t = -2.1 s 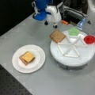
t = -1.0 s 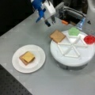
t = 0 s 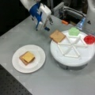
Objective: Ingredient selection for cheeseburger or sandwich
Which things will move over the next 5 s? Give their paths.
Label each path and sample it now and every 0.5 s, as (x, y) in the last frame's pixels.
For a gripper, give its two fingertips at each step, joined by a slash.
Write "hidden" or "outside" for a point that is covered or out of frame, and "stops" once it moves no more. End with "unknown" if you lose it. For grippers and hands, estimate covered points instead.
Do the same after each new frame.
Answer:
brown bread slice: (58, 36) (58, 36) (58, 36) (58, 36) (58, 36) (58, 36) (58, 36) (58, 36) (57, 36) (55, 34) (50, 32)
gripper: (49, 31)/(52, 25) (50, 33)/(51, 27) (52, 35)/(53, 28) (54, 37)/(55, 30) (54, 37)/(55, 30) (54, 37)/(55, 30) (55, 37)/(56, 30) (55, 35)/(55, 33) (55, 34)/(55, 33) (52, 32)/(52, 31) (47, 30)/(47, 29)

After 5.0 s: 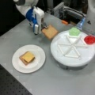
brown bread slice: (50, 32) (41, 29) (37, 32) (34, 36) (33, 41) (31, 46) (29, 49) (28, 51) (27, 52) (26, 53) (27, 53)
gripper: (47, 30)/(47, 29) (38, 27)/(39, 26) (33, 27)/(34, 26) (31, 33)/(32, 33) (30, 38)/(31, 38) (29, 44)/(30, 44) (28, 47)/(29, 47) (26, 49)/(27, 48) (24, 49)/(25, 49) stops

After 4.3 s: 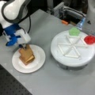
brown bread slice: (26, 53) (26, 53) (27, 53) (27, 53) (27, 53) (27, 53) (27, 53) (27, 53) (31, 56) (34, 59) (34, 59)
gripper: (24, 49)/(25, 49) (24, 49)/(25, 49) (25, 50)/(26, 50) (25, 50)/(26, 50) (25, 50)/(26, 50) (25, 50)/(26, 49) (25, 50)/(26, 50) (25, 50)/(26, 50) (24, 51)/(27, 50) (22, 51)/(28, 50) (21, 50)/(27, 48)

